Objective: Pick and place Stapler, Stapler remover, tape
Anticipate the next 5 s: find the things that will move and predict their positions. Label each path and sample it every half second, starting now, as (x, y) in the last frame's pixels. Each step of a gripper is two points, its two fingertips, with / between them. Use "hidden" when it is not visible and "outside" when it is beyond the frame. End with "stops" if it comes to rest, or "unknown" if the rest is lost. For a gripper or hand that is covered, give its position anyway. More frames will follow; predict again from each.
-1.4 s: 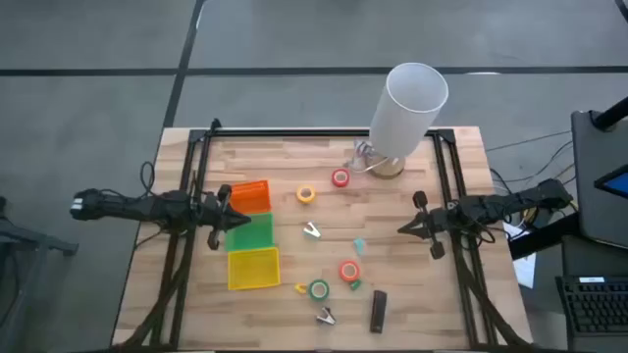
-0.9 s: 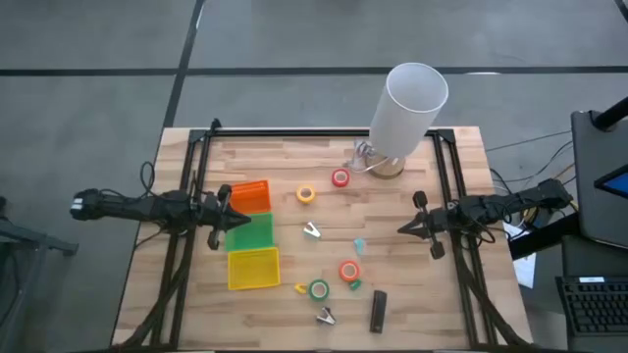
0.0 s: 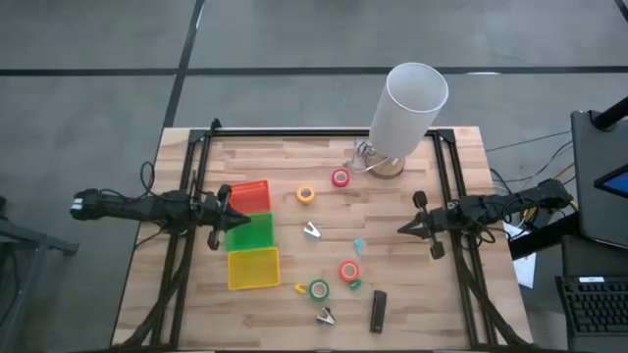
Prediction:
robot's right gripper: (398, 232)/(398, 232) (396, 225)/(396, 225) (398, 226)/(398, 226) (398, 219)/(398, 219) (377, 217)/(377, 214) (356, 245)/(357, 238) (349, 252)/(349, 244) (350, 263)/(349, 257) (348, 265)/(348, 258) (348, 263)/(348, 260) (344, 262)/(344, 259)

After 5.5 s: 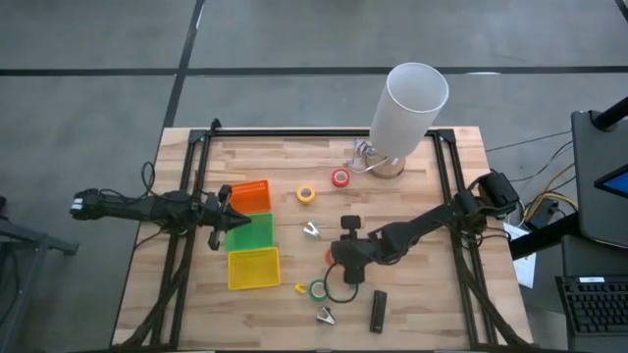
orange tape roll: (335, 258) (330, 253) (325, 249) (315, 240) (311, 234) (310, 238) (310, 239) (308, 237) (304, 234) (274, 202) hidden
robot's left gripper: (252, 222)/(252, 223) (252, 215)/(252, 215) (251, 206)/(250, 208) (269, 220)/(266, 230) (304, 238)/(300, 250) (301, 233)/(298, 244) (308, 241)/(304, 252) (310, 245)/(309, 249) (308, 243)/(307, 247) (283, 200)/(284, 203) (260, 193)/(262, 195)
robot's right gripper: (334, 250)/(334, 247) (326, 250)/(326, 247) (325, 244)/(325, 242) (317, 231)/(318, 228) (314, 226)/(314, 223) (317, 234)/(317, 231) (312, 231)/(313, 228) (312, 231)/(313, 228) (318, 238)/(321, 228) (329, 245)/(331, 234) (331, 245)/(333, 235)

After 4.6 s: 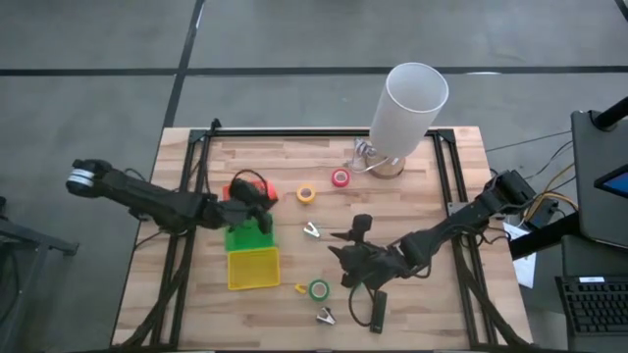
robot's left gripper: (274, 195)/(276, 197) (260, 194)/(262, 195) (259, 198)/(262, 200) (259, 193)/(266, 199) (288, 193)/(292, 202) (305, 203)/(308, 213) (306, 194)/(309, 205) (303, 192)/(306, 202) (304, 194)/(305, 203) (306, 197)/(306, 201) (305, 194)/(305, 197)
robot's right gripper: (330, 245)/(332, 234) (331, 244)/(333, 235) (331, 245)/(333, 236) (332, 244)/(333, 236) (332, 244)/(334, 236) (334, 252)/(335, 246) (341, 253)/(341, 253) (355, 249)/(355, 248) (365, 238)/(365, 238) stops

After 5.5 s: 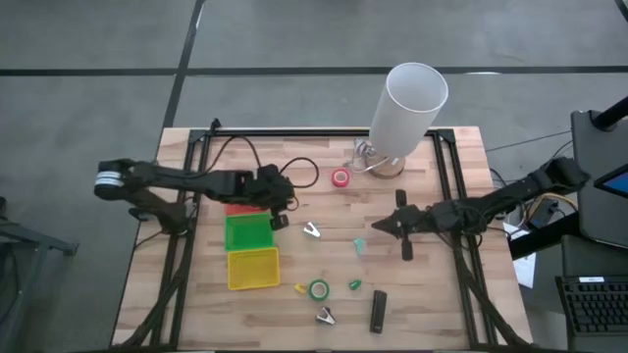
yellow tape roll: (286, 198) (269, 203) (263, 205) (259, 200) stops
robot's left gripper: (291, 197)/(291, 200) (272, 201)/(273, 204) (262, 206)/(263, 209) (260, 202)/(261, 205) (261, 200)/(262, 203) (260, 199)/(262, 203) (261, 192)/(265, 200) (292, 183)/(295, 193) (325, 185)/(327, 195) (340, 177)/(342, 186) (338, 177)/(340, 186)

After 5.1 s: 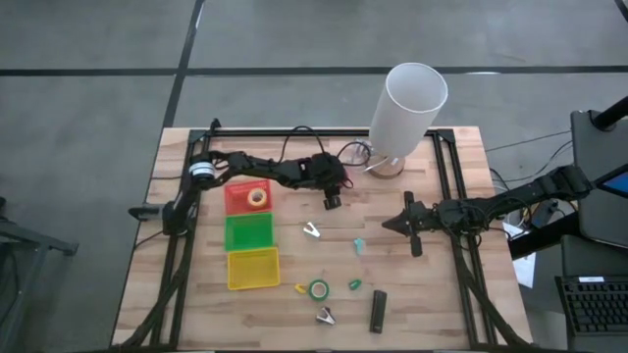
red tape roll: (339, 177) (339, 177) (339, 177) hidden hidden hidden hidden (237, 203) (237, 203) hidden hidden
robot's left gripper: (338, 178)/(340, 187) (338, 180)/(339, 184) (338, 182)/(339, 185) (333, 187)/(333, 188) (302, 201)/(302, 203) (253, 199)/(254, 201) (244, 202)/(245, 204) (242, 203)/(243, 205) (242, 205)/(244, 207) (255, 201)/(261, 209) (292, 227)/(294, 237)

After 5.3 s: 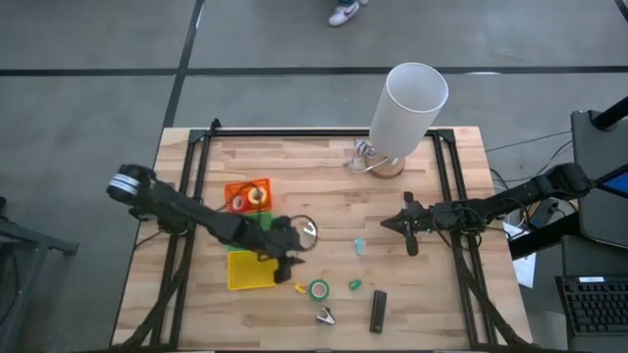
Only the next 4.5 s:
green tape roll: (318, 289) (318, 289) (321, 289) (328, 287) (335, 285) (335, 285) (335, 285) (335, 285) (332, 288) (329, 285)
robot's left gripper: (304, 251)/(305, 262) (320, 274)/(320, 285) (319, 276)/(318, 287) (320, 276)/(320, 276) (324, 270)/(324, 270) (334, 268)/(334, 279) (332, 271)/(332, 282) (334, 274)/(334, 284) (334, 279)/(334, 281) (332, 276)/(332, 278)

